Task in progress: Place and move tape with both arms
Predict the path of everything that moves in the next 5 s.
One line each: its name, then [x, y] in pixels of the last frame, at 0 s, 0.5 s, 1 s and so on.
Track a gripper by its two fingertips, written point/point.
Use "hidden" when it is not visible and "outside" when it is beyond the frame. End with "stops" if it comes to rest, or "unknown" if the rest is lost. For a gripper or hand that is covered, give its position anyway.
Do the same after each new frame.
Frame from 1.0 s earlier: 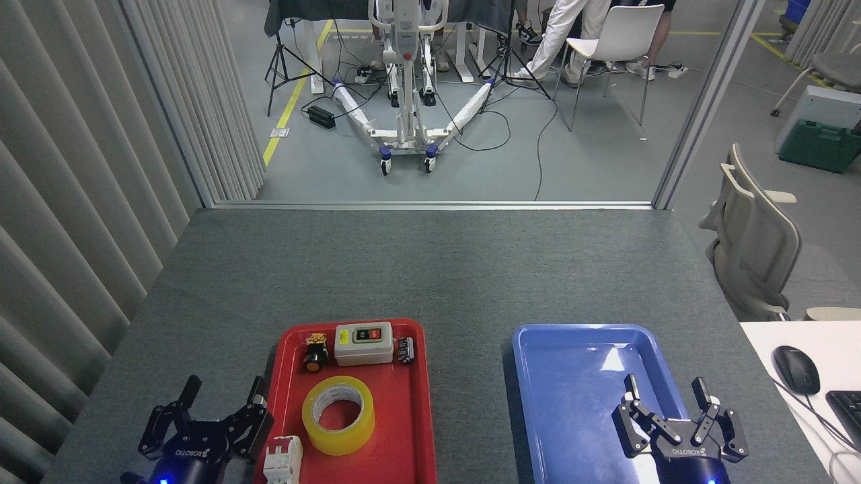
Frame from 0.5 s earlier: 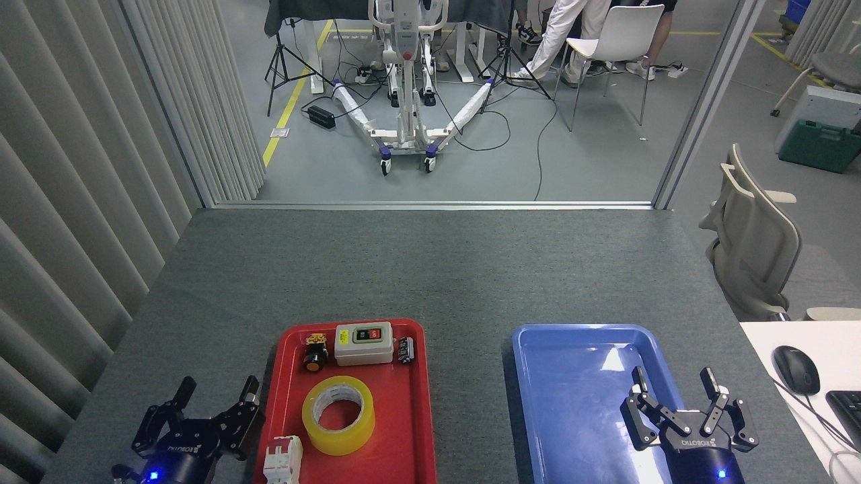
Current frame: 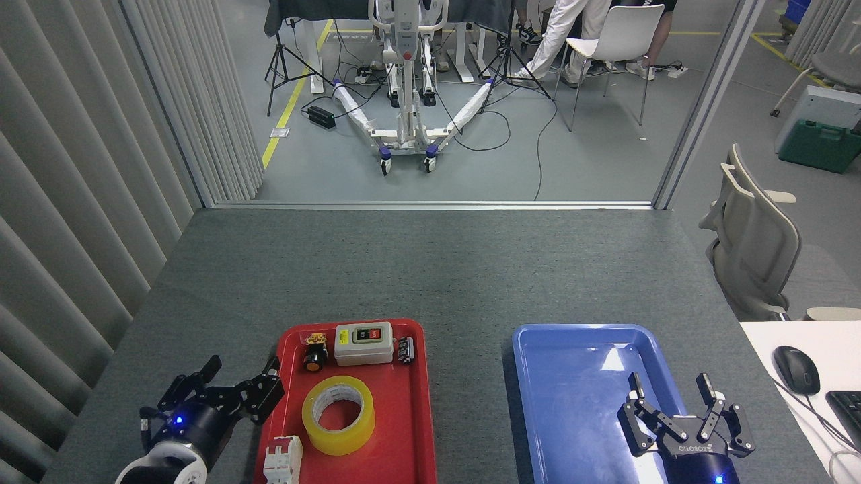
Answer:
yellow tape roll: [338, 415] [338, 415] [338, 415] [338, 415] [336, 418] [354, 407] [416, 357] [489, 368] [532, 397] [550, 419] [573, 433]
robot's left gripper: [220, 358]/[274, 358] [269, 375]/[320, 381] [291, 383]/[339, 388] [286, 393]/[334, 395] [299, 408]/[309, 408] [317, 413]/[317, 413] [410, 339]/[410, 339] [484, 359]/[484, 359] [522, 379]/[522, 379] [542, 405]/[542, 405] [517, 393]/[537, 414]
robot's right gripper: [698, 373]/[635, 373] [690, 379]/[627, 378] [684, 393]/[621, 391] [684, 397]/[622, 396] [681, 406]/[619, 406] [684, 412]/[622, 411] [681, 411]/[618, 411] [659, 402]/[599, 412] [634, 410]/[593, 458] [546, 436]/[525, 469] [551, 463]/[549, 466]

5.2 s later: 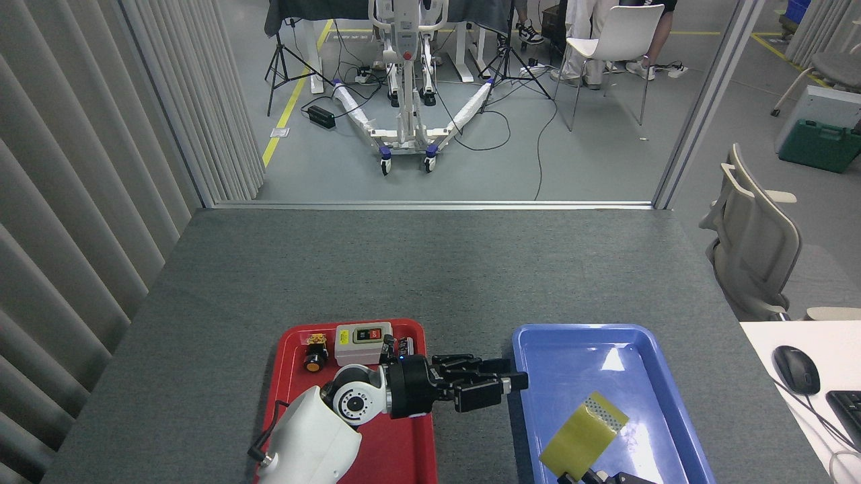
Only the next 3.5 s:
yellow tape roll: [584, 437] [621, 391] [620, 395] [611, 406] [604, 421] stops
robot's left gripper: [500, 362]/[523, 382] [296, 326]/[331, 312] [217, 375]/[257, 354] [190, 334]/[245, 337] [228, 345]/[288, 356] [238, 326]/[298, 334] [236, 340]/[296, 347] [232, 347]/[292, 353]
robot's right gripper: [566, 467]/[566, 467] [596, 403]/[595, 403] [604, 393]/[600, 393] [594, 409]/[573, 408] [621, 405]/[574, 399] [667, 372]/[613, 368] [672, 377]/[618, 372] [682, 370]/[623, 366]

